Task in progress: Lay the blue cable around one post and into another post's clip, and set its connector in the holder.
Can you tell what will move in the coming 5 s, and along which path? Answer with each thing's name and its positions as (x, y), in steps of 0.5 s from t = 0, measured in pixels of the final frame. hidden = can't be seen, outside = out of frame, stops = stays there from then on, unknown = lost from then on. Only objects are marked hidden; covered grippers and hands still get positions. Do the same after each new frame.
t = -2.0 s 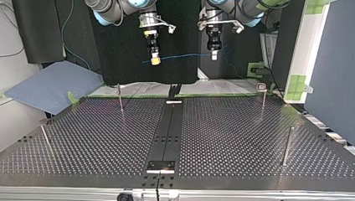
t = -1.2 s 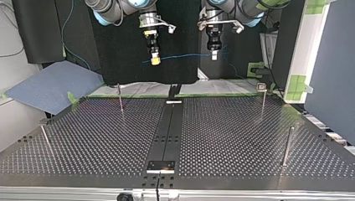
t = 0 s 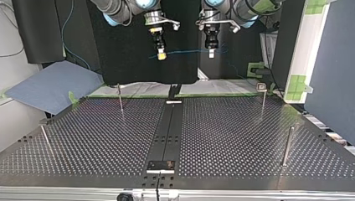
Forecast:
blue cable: (201, 51) (201, 51) (201, 51) (197, 54) (196, 61) (199, 65) (202, 70) (210, 79) (219, 89) (229, 100) (238, 112)
robot's left gripper: (211, 57) (211, 56) (211, 56) (216, 56) (217, 61) (220, 69) (231, 74) (245, 84) (270, 100) (300, 115) (308, 133)
robot's right gripper: (162, 56) (162, 52) (162, 52) (153, 55) (150, 61) (153, 66) (153, 74) (155, 84) (160, 93) (166, 101) (175, 110)

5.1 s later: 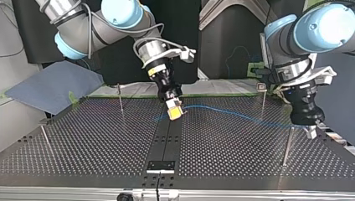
blue cable: (240, 114) (249, 120) (253, 126) (258, 132) (262, 137) (260, 137) (258, 138) (256, 137) (253, 135) (248, 134) (242, 133)
robot's left gripper: (313, 136) (322, 145) (334, 157) (330, 162) (326, 162) (318, 159) (308, 152) (302, 150) (300, 149) (295, 145) (292, 145)
robot's right gripper: (177, 112) (185, 116) (188, 121) (190, 126) (193, 129) (192, 133) (192, 130) (192, 128) (191, 122) (183, 118) (168, 115)

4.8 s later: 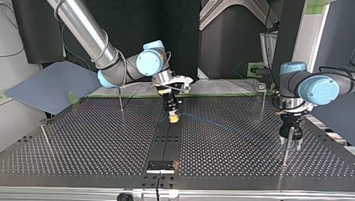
blue cable: (245, 133) (238, 132) (230, 132) (222, 131) (218, 128) (217, 123) (216, 118) stops
robot's left gripper: (290, 146) (292, 142) (290, 142) (285, 140) (285, 140) (285, 140) (284, 140) (282, 140) (281, 140) (279, 140) (275, 139)
robot's right gripper: (175, 116) (160, 113) (143, 108) (125, 103) (108, 95) (96, 80) (91, 72) (96, 67) (97, 74) (99, 71) (100, 72)

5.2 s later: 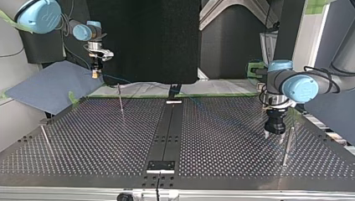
robot's left gripper: (274, 139) (269, 134) (272, 124) (274, 120) (279, 115) (306, 112) (319, 121) (306, 130) (299, 136) (298, 131) (293, 118)

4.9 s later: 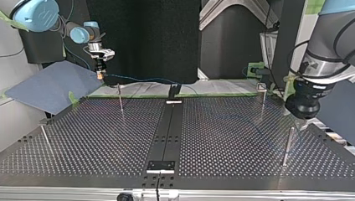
robot's left gripper: (295, 121) (289, 117) (293, 113) (300, 110) (303, 108) (307, 106) (308, 106) (308, 106) (300, 104) (285, 98) (252, 90)

